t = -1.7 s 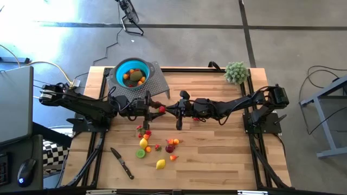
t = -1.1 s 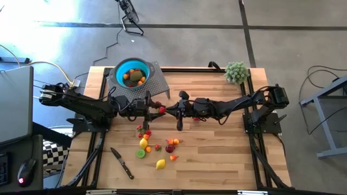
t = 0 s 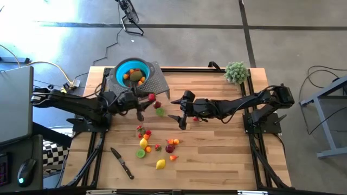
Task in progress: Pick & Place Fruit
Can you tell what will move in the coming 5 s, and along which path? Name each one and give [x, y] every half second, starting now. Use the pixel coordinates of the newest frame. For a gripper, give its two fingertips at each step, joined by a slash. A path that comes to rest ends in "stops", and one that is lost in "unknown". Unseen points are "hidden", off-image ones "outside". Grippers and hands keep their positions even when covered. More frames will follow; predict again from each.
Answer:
red strawberry: [152, 97] [139, 87] [133, 80] [131, 76] [129, 72] hidden hidden hidden hidden [127, 82] [127, 82]
robot's left gripper: [154, 93]/[156, 99] [139, 82]/[142, 87] [132, 76]/[136, 80] [131, 71]/[135, 75] [129, 69]/[132, 72] [129, 70]/[134, 73] [130, 69]/[134, 72] [137, 71]/[137, 72] [138, 73]/[138, 74] [135, 83]/[135, 84] [140, 92]/[140, 93]

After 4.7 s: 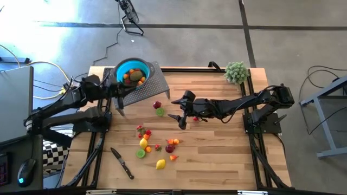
robot's left gripper: [136, 87]/[137, 88] [143, 97]/[144, 98] [144, 103]/[144, 104] stops
robot's right gripper: [169, 114]/[172, 103] [173, 116]/[177, 106] [191, 119]/[195, 109] [201, 121]/[203, 113] [202, 120]/[205, 113] [201, 120]/[203, 113] [200, 119]/[203, 112] [200, 120]/[202, 112] [201, 120]/[202, 112] [198, 117]/[199, 110] [200, 120]/[201, 112]

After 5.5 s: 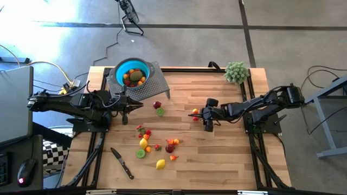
red strawberry: [196, 118] [196, 118] [196, 118] [195, 117] [195, 116] [195, 116] [195, 116] [195, 116] [191, 114] [188, 106] [185, 101]
robot's right gripper: [200, 120]/[201, 112] [199, 121]/[200, 116] [198, 121]/[199, 116] [199, 118]/[200, 113] [199, 116]/[200, 111] [198, 116]/[199, 113] [198, 115]/[199, 113] [198, 115]/[198, 114] [195, 113]/[195, 113] [189, 105]/[189, 105] [190, 101]/[190, 101]

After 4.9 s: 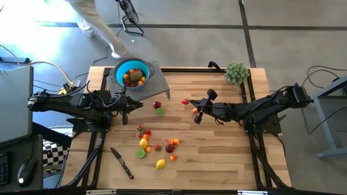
red strawberry: [185, 101] [185, 101] [183, 100] [169, 105] [160, 108] stops
robot's left gripper: [143, 104]/[143, 105] [147, 101]/[148, 109] [150, 99]/[152, 110] [156, 100]/[159, 111] [157, 100]/[159, 112] [157, 102]/[159, 113] [162, 102]/[164, 114] [162, 101]/[164, 113] [162, 102]/[164, 112] stops
robot's right gripper: [190, 101]/[190, 101] [190, 101]/[190, 101] [187, 99]/[187, 99] [173, 103]/[173, 103] [164, 106]/[164, 106] stops

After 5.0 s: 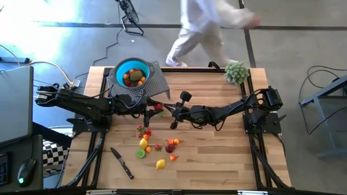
red strawberry: [158, 107] [158, 107] [158, 107] [159, 108] [152, 103] [134, 84] [131, 80] [130, 75] [129, 75] hidden hidden
robot's left gripper: [163, 104]/[164, 110] [163, 104]/[163, 110] [163, 105]/[163, 110] [163, 105]/[163, 110] [155, 98]/[156, 104] [136, 79]/[140, 84] [131, 75]/[136, 79] [130, 69]/[134, 72] [130, 68]/[135, 71] [130, 67]/[136, 71] [136, 74]/[138, 76]
robot's right gripper: [164, 104]/[164, 104] [164, 104]/[164, 104] [164, 107]/[165, 104] [170, 107]/[174, 100] [173, 108]/[177, 101] [172, 106]/[176, 100] stops

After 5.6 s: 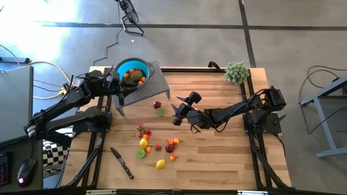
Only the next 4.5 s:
robot's left gripper: [137, 86]/[138, 88] [140, 94]/[140, 97] [143, 104]/[143, 107] [149, 110]/[149, 114] [154, 118]/[154, 121] [158, 120]/[158, 123] [159, 119]/[159, 122] [154, 119]/[154, 122] [143, 112]/[143, 116] [143, 113]/[143, 116]
robot's right gripper: [172, 103]/[177, 97] [172, 103]/[177, 97] [172, 103]/[177, 97] [172, 106]/[176, 99] [173, 107]/[177, 101] [173, 107]/[177, 100] [173, 107]/[178, 101] [173, 107]/[178, 101] [174, 112]/[178, 106] [187, 111]/[192, 107]

